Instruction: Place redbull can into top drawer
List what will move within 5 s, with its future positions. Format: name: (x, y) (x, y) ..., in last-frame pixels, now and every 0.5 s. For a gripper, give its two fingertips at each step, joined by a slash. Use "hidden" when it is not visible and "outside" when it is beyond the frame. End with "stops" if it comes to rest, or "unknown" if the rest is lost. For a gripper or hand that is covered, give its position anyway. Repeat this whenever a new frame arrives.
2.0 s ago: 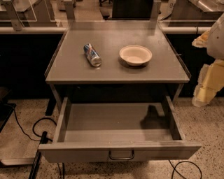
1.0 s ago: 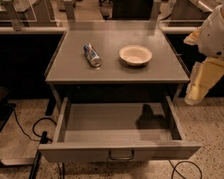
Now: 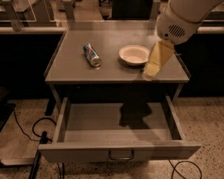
robot gripper: (148, 78)/(151, 49) (133, 75)/(137, 49) (118, 72)/(123, 50) (109, 68)/(120, 46) (107, 69)/(120, 48) (96, 66)/(112, 45) (90, 63)/(107, 43) (86, 61)/(104, 42) (83, 58)/(103, 40) (81, 58)/(105, 41) (79, 60)/(105, 43)

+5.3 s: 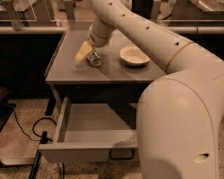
Red Bull can: (92, 55) (92, 55) (93, 55) (92, 54) (93, 53) (94, 53) (95, 54) (95, 58) (95, 59) (95, 59) (95, 63)
robot gripper: (78, 61)/(106, 44) (80, 63)/(107, 46) (81, 64)/(106, 48) (85, 61)/(100, 50) (88, 60)/(96, 52) (88, 60)/(96, 52) (89, 61)/(97, 53) (89, 65)/(97, 56) (89, 66)/(97, 58) (89, 67)/(97, 58) (88, 70)/(97, 61)

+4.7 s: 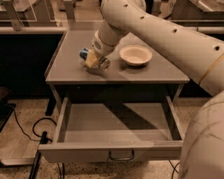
Red Bull can: (95, 59) (95, 67) (95, 81) (95, 94) (97, 104) (100, 112) (103, 121) (109, 121) (111, 122) (115, 125) (117, 126)
robot gripper: (89, 67)/(97, 58) (87, 75)/(97, 66) (86, 88)/(96, 79) (87, 102)/(97, 92) (89, 112)/(99, 102) (92, 120)/(102, 110) (95, 128)/(104, 119) (102, 128)/(111, 119) (104, 128)/(113, 120) (108, 130)/(117, 122) (110, 131)/(119, 124)

